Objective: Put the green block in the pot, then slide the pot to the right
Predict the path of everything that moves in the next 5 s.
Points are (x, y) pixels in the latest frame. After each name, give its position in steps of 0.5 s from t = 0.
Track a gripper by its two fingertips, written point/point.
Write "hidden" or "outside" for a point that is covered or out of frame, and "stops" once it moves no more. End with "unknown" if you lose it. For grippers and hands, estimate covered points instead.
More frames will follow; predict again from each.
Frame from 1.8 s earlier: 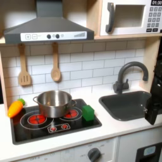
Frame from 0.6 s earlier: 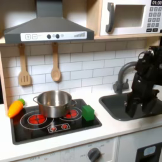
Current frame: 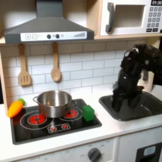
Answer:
gripper: (116, 110)/(129, 107) (105, 106)/(117, 103) (96, 103)/(108, 101) (90, 101)/(102, 99) (86, 101)/(98, 99) (84, 105)/(95, 103) (82, 110)/(94, 107) (78, 116)/(89, 113) (78, 117)/(89, 114) (81, 118)/(90, 116) (83, 119)/(89, 117)

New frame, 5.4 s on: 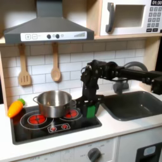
green block: (89, 110) (87, 105) (79, 98) (71, 91) (65, 91) (60, 92) (55, 95) (50, 103) (49, 105) (52, 105) (58, 105)
steel pot: (55, 104) (55, 104) (55, 104) (55, 104) (55, 104) (55, 104) (55, 104) (55, 104) (56, 104) (59, 105) (65, 105)
gripper: (84, 114)/(90, 113) (82, 108)/(89, 107) (74, 96)/(81, 95) (65, 93)/(71, 92) (53, 91)/(60, 90) (50, 93)/(57, 92) (47, 94)/(58, 92) (48, 96)/(60, 94) (52, 103)/(64, 101) (56, 103)/(68, 101) (61, 105)/(73, 103)

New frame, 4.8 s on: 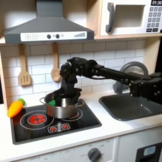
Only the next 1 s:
green block: (55, 106) (61, 106) (67, 106)
steel pot: (62, 105) (68, 105) (74, 106)
gripper: (58, 105)/(70, 103) (65, 105)/(77, 103) (71, 105)/(83, 103)

